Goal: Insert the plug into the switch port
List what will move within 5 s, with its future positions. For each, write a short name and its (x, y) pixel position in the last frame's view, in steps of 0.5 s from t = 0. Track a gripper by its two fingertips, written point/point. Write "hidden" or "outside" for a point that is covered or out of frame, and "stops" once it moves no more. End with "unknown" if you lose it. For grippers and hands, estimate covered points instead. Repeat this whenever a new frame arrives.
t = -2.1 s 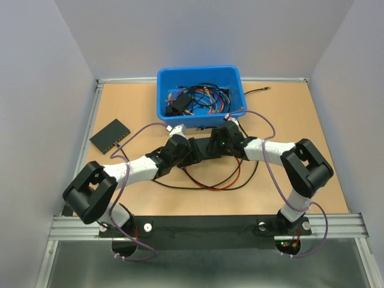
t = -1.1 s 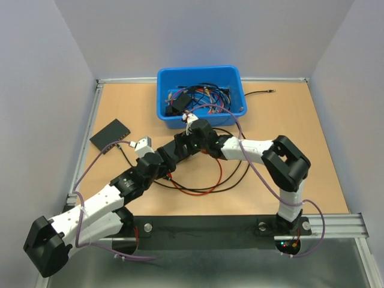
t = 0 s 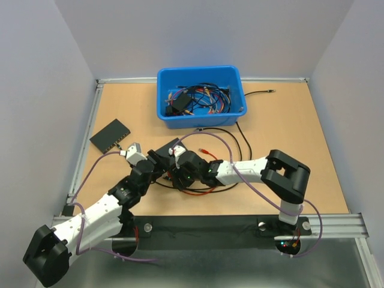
black ethernet cable: (227, 155) (227, 155) (227, 155) (228, 153) (228, 142) (230, 136) (229, 139) (228, 139) (228, 141) stops
red ethernet cable: (200, 178) (200, 178) (200, 178) (201, 177) (207, 179) (213, 179) stops
robot's left gripper: (157, 165)/(168, 158) (157, 165)/(168, 158) (157, 166)/(167, 159) (156, 160)/(166, 154) (154, 137)/(167, 132) (174, 136)/(184, 138) (170, 133)/(179, 137) (170, 133)/(179, 136) (177, 135)/(178, 136) (176, 136)/(177, 136) (172, 139)/(173, 139)
robot's right gripper: (173, 184)/(181, 177) (175, 182)/(177, 179) (176, 181)/(176, 181) (175, 175)/(175, 175) (184, 148)/(184, 148) (187, 148)/(187, 148) (186, 152)/(186, 152) (185, 154)/(185, 154) (184, 154)/(184, 154) (183, 152)/(184, 151) (179, 147)/(185, 141)

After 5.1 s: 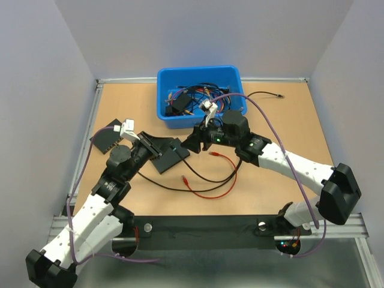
black ethernet cable: (227, 143) (227, 144) (227, 144) (226, 145) (226, 145) (226, 145) (226, 145) (226, 146) (228, 149) (233, 152) (234, 154)
red ethernet cable: (215, 180) (215, 180) (215, 180) (215, 180) (215, 180) (215, 180) (215, 180) (215, 180) (219, 183) (223, 187) (225, 190)
robot's left gripper: (171, 138)/(172, 138) (169, 141)/(170, 140) (169, 143)/(171, 142) (169, 143)/(170, 142) (169, 144)/(170, 143) (169, 144)/(170, 143) (169, 145)/(171, 144) (170, 146)/(171, 144) (167, 153)/(173, 147) (157, 148)/(163, 143) (155, 142)/(161, 138)
robot's right gripper: (180, 145)/(186, 139) (180, 147)/(187, 140) (170, 153)/(177, 145) (168, 157)/(173, 151) (169, 152)/(171, 150) (169, 152)/(173, 148) (169, 151)/(174, 147) (171, 151)/(172, 150) (180, 158)/(182, 156) (191, 167)/(193, 166) (192, 172)/(193, 171)

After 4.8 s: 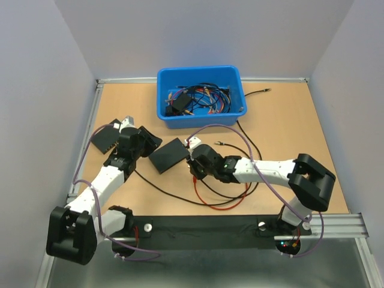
black ethernet cable: (235, 154) (234, 154) (233, 155) (232, 156) (232, 157) (232, 157) (231, 157) (231, 158) stops
robot's left gripper: (155, 144)/(161, 139) (155, 146)/(161, 142) (157, 148)/(162, 145) (157, 151)/(161, 147) (151, 143)/(155, 139) (153, 152)/(157, 149) (153, 158)/(156, 155) (153, 156)/(157, 153) stops
robot's right gripper: (192, 171)/(193, 170) (189, 176)/(190, 175) (183, 179)/(184, 178) (178, 177)/(179, 176) (178, 177)/(179, 176) (177, 177)/(179, 176) (179, 179)/(180, 178) (179, 182)/(180, 181) (177, 183)/(178, 182) (174, 184)/(175, 183) (173, 182)/(174, 181)

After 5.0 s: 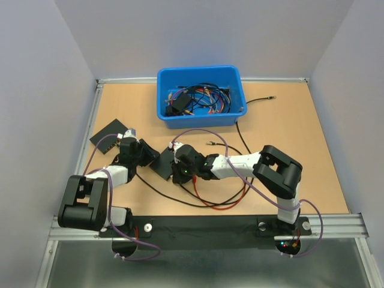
robot's left gripper: (155, 155)/(158, 152) (156, 155)/(159, 153) (159, 156)/(162, 154) (160, 154)/(163, 152) (165, 153)/(168, 151) (166, 155)/(169, 153) (161, 149)/(165, 147) (150, 142)/(154, 140) (152, 146)/(156, 144) (152, 154)/(156, 151) (152, 155)/(156, 152)
robot's right gripper: (173, 182)/(174, 181) (173, 182)/(174, 181) (174, 181)/(175, 181) (172, 180)/(174, 180) (167, 175)/(169, 174) (164, 172)/(176, 168) (178, 177)/(190, 172) (179, 171)/(191, 168) (172, 163)/(185, 161) (172, 156)/(184, 154) (175, 158)/(187, 154)

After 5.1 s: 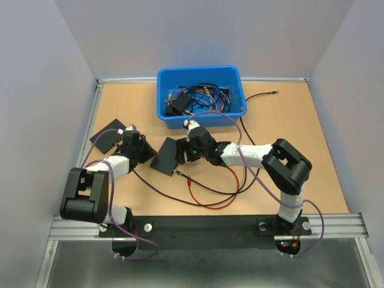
black network switch: (169, 156) (169, 156) (169, 156) (169, 156) (168, 156) (170, 154) (172, 152) (175, 149) (180, 149) (185, 149) (185, 149)
robot's left gripper: (152, 155)/(156, 152) (152, 154)/(156, 152) (152, 154)/(156, 152) (152, 154)/(156, 152) (151, 157)/(154, 154) (156, 152)/(159, 150) (160, 152)/(163, 149) (171, 158)/(174, 156) (164, 157)/(168, 154) (160, 146)/(164, 144) (168, 148)/(168, 148)
robot's right gripper: (176, 158)/(188, 153) (183, 170)/(191, 163) (180, 180)/(186, 175) (183, 176)/(184, 176) (183, 175)/(183, 174) (180, 175)/(181, 174) (181, 174)/(181, 173) (182, 168)/(182, 167) (192, 168)/(193, 167) stops

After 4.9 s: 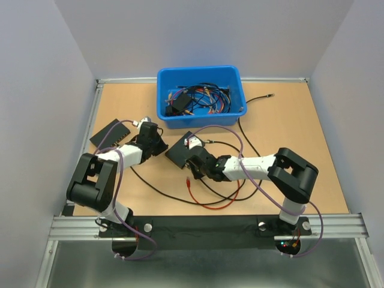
red ethernet cable: (217, 189) (217, 189) (217, 189) (217, 189) (217, 189) (217, 189) (217, 189) (217, 188) (206, 184) (196, 180) (187, 179)
robot's left gripper: (167, 147)/(167, 147) (168, 149)/(168, 149) (167, 149)/(167, 149) (169, 151)/(170, 150) (163, 155)/(168, 151) (157, 155)/(163, 152) (157, 154)/(162, 151) (158, 154)/(163, 151) (156, 150)/(160, 147) (165, 132)/(170, 130) (189, 141)/(193, 141)
robot's right gripper: (193, 170)/(194, 170) (193, 170)/(194, 170) (193, 169)/(194, 169) (187, 169)/(194, 166) (187, 166)/(200, 160) (214, 160)/(226, 157) (227, 165)/(235, 164) (229, 167)/(232, 167) (228, 165)/(228, 165) (213, 155)/(213, 155) (204, 156)/(204, 156)

